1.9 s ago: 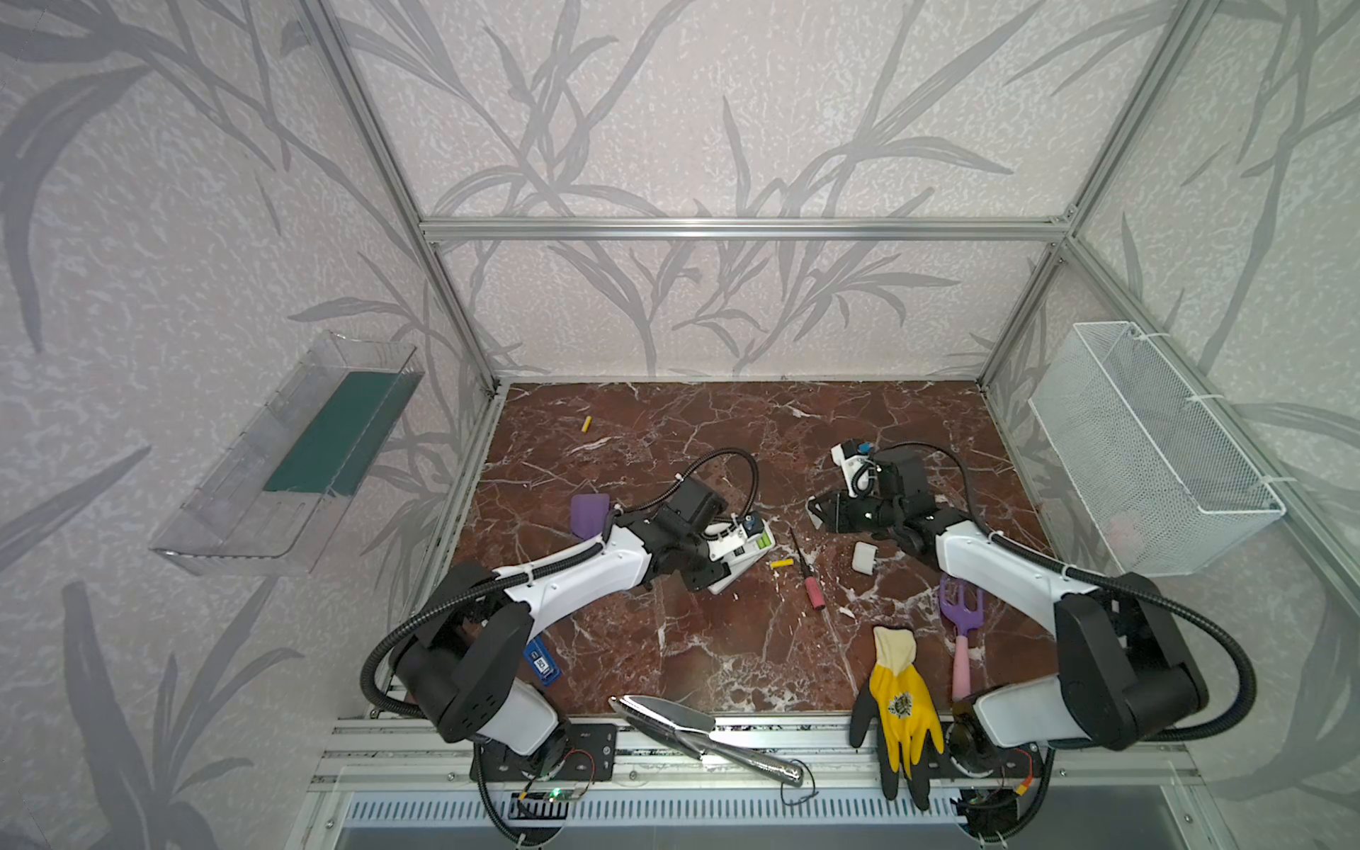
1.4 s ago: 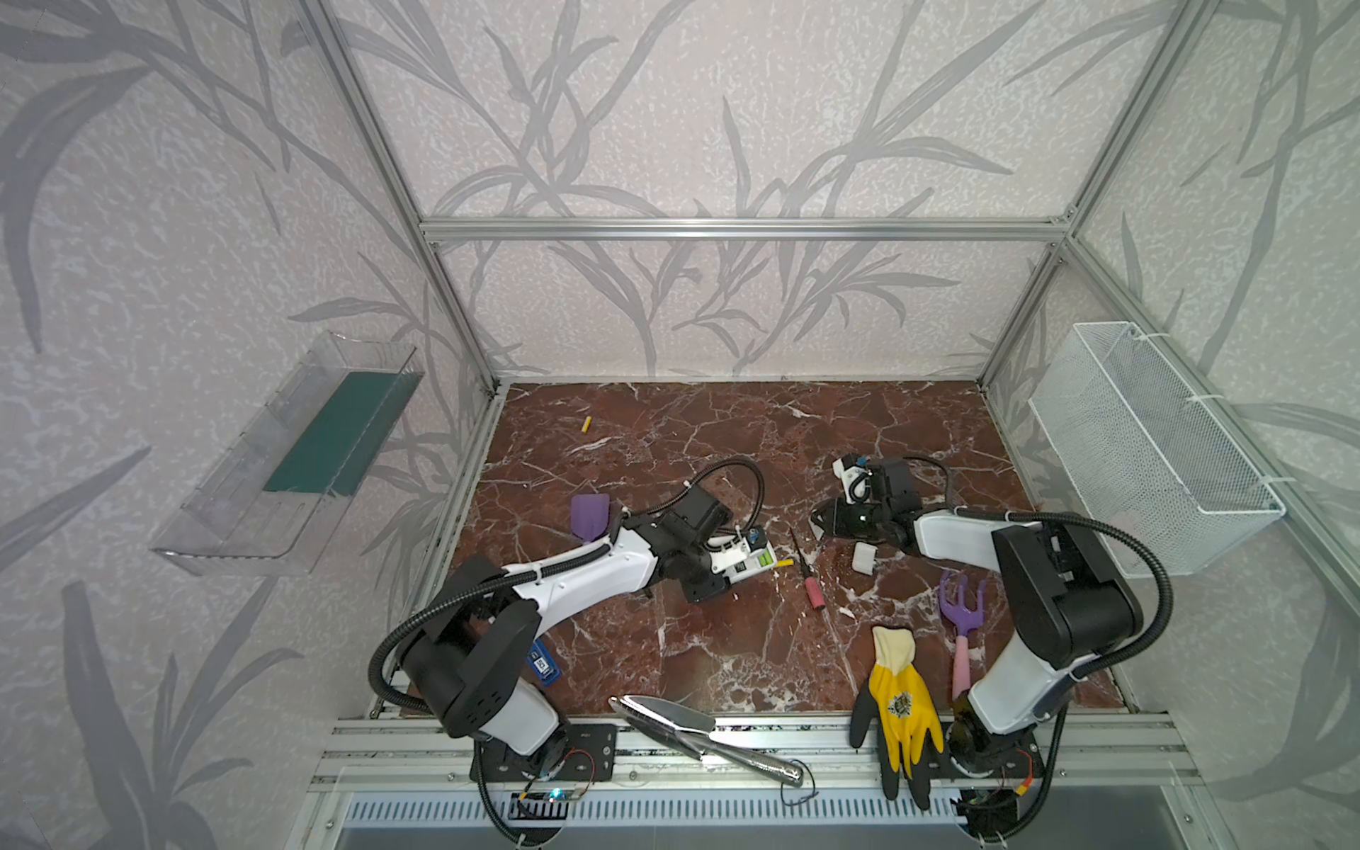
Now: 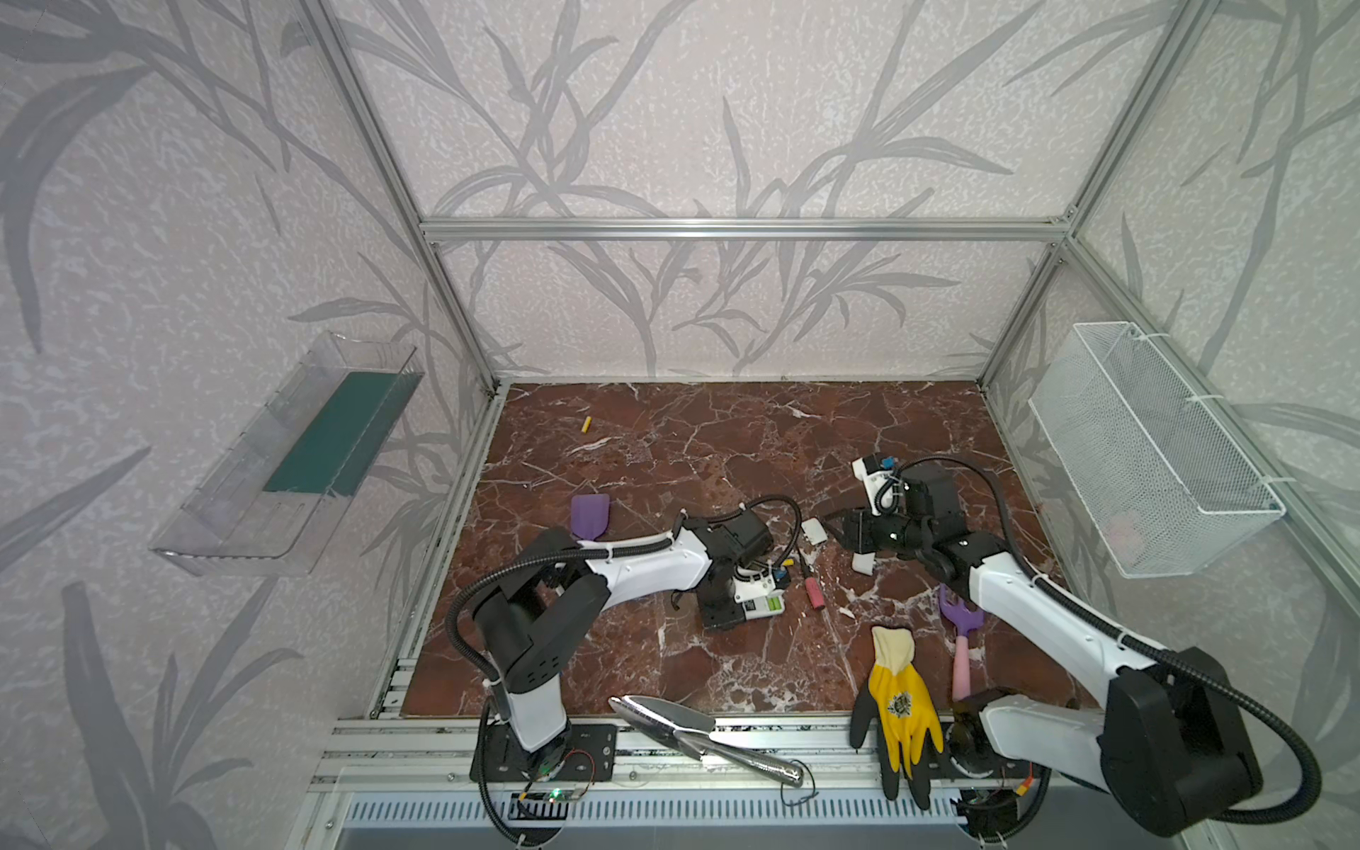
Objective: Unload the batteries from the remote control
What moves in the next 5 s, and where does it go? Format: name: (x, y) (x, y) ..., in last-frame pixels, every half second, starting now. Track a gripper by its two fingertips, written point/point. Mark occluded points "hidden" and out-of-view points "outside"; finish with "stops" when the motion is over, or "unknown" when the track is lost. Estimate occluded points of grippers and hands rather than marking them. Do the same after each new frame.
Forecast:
red-handled screwdriver: (808, 572) (808, 572) (808, 572) (808, 572) (808, 572) (808, 572) (805, 568) (800, 562) (793, 552) (783, 572) (778, 576)
robot's left gripper: (721, 597)/(727, 627) (720, 598)/(727, 627) (719, 597)/(726, 626) (716, 590)/(726, 626) (714, 585)/(726, 625) (712, 556)/(733, 610) (708, 522)/(741, 570) (694, 509)/(735, 548) (699, 505)/(730, 556) (733, 503)/(732, 559) (743, 527)/(737, 556)
robot's right gripper: (822, 520)/(841, 518) (826, 530)/(845, 528) (824, 540)/(843, 537) (817, 558)/(837, 553) (816, 564)/(836, 559) (812, 594)/(832, 588) (806, 594)/(823, 591) (807, 590)/(817, 589) (800, 581)/(809, 577) (790, 592)/(797, 588) (786, 597)/(792, 593)

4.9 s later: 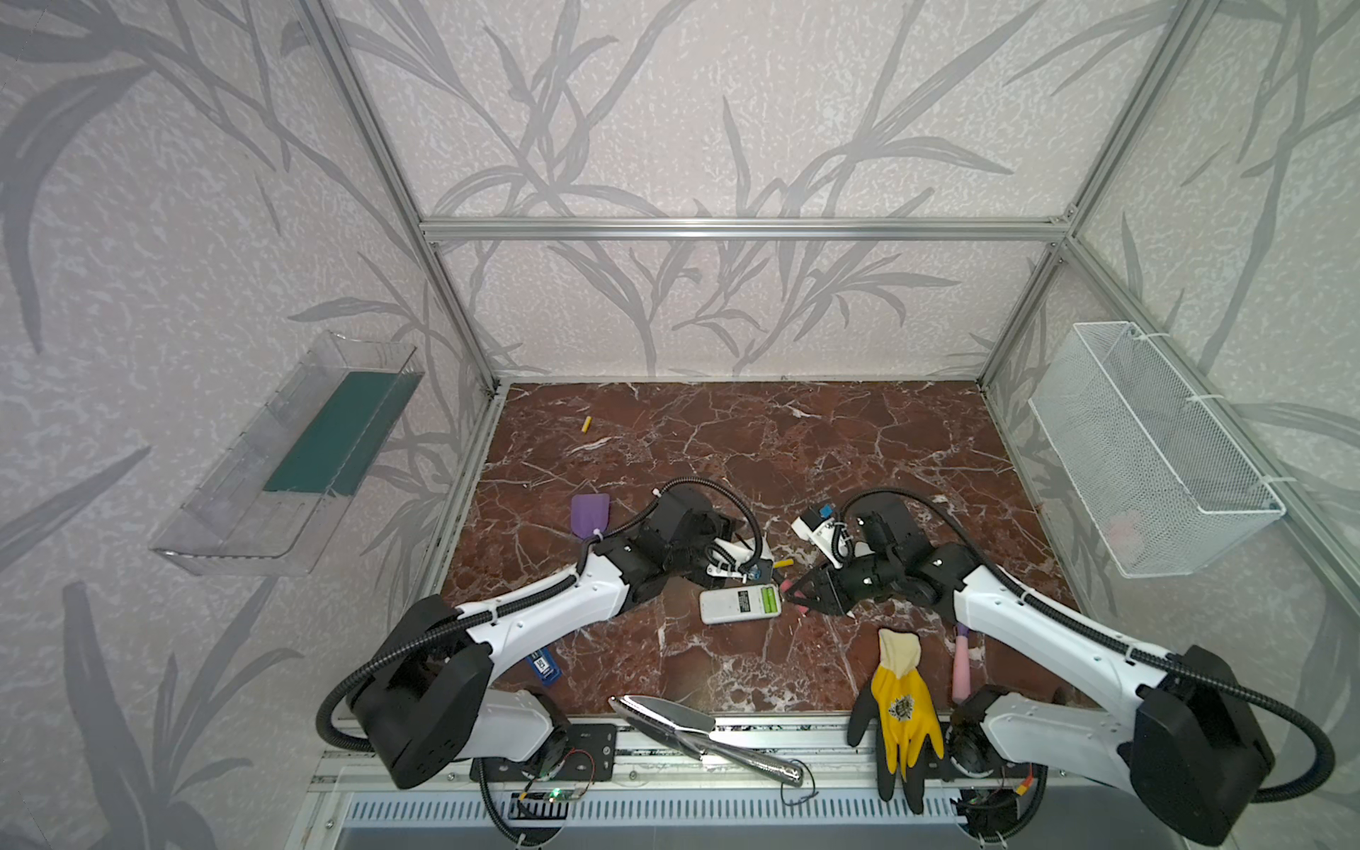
robot's left gripper: (742, 524)/(735, 559) (745, 531)/(742, 546) (733, 553)/(732, 556) (739, 538)/(738, 540) (725, 558)/(725, 560) (721, 561)/(720, 563) (720, 562)/(719, 564) (720, 563)/(720, 564) (707, 533)/(705, 556) (680, 511)/(694, 568) (715, 557)/(717, 619)
robot's right gripper: (787, 596)/(793, 592) (784, 598)/(790, 594) (784, 592)/(789, 587) (785, 580)/(798, 565) (802, 560)/(816, 531) (790, 593)/(796, 562) (786, 594)/(791, 569) (785, 587)/(788, 572) (787, 584)/(790, 570) (793, 587)/(797, 573) (806, 585)/(813, 574)

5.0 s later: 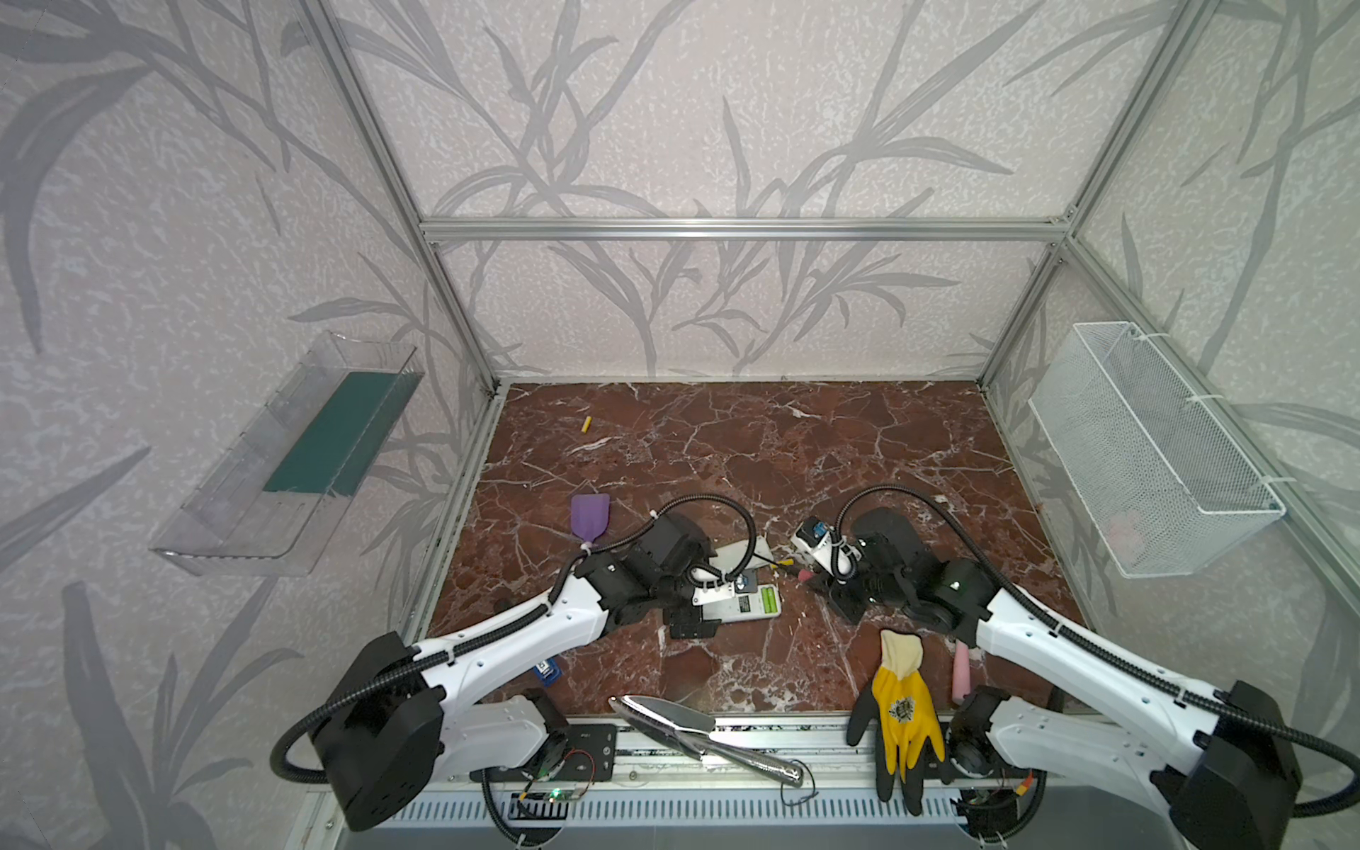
white remote control with green batteries: (742, 603) (742, 603) (742, 602) (740, 595) (733, 598) (729, 599) (728, 600) (724, 601) (712, 599) stops
red-handled screwdriver: (780, 565) (792, 588) (791, 594) (791, 597) (791, 597) (791, 595) (793, 592) (789, 597) (776, 598) (751, 605) (737, 605)
robot's left gripper: (715, 557)/(717, 619) (726, 569)/(722, 628) (715, 564)/(711, 620) (705, 525)/(712, 578) (699, 487)/(727, 532) (679, 528)/(729, 548) (694, 566)/(746, 579) (697, 573)/(740, 585) (704, 565)/(730, 575) stops
robot's right gripper: (806, 585)/(813, 574) (815, 604)/(823, 594) (809, 605)/(817, 596) (805, 612)/(813, 603) (800, 613)/(808, 604) (811, 607)/(819, 597) (814, 609)/(821, 598) (814, 612)/(821, 601) (797, 618)/(802, 606) (778, 619)/(782, 605) (767, 621)/(769, 606)

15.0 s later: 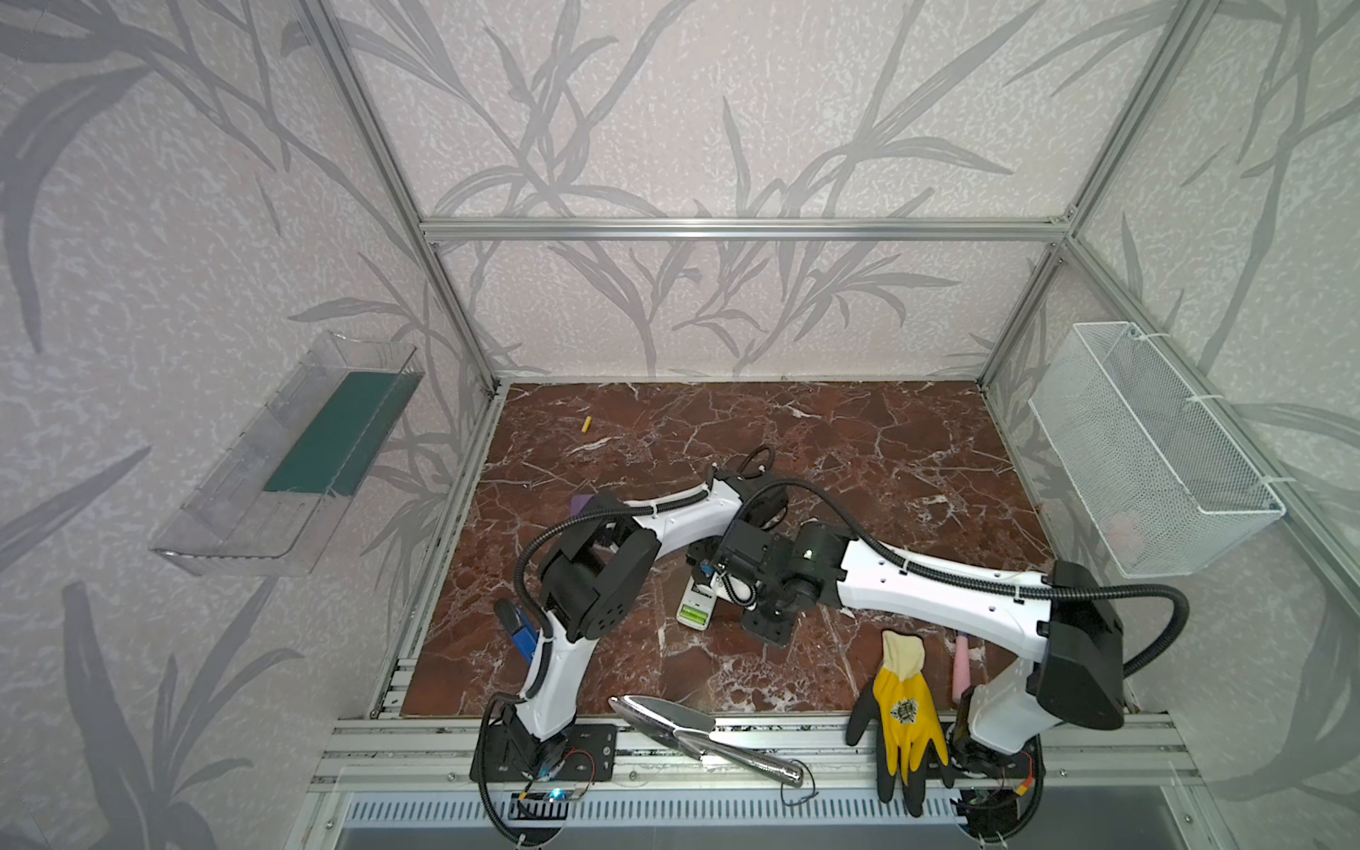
robot's right gripper: (755, 623)/(760, 609) (754, 614)/(759, 600) (752, 619)/(757, 606) (753, 624)/(758, 611) (751, 623)/(756, 609) (750, 621)/(755, 608) (754, 629)/(758, 615) (768, 649)/(773, 636) (767, 655)/(773, 643) (758, 648)/(765, 637) (757, 637)/(763, 625)

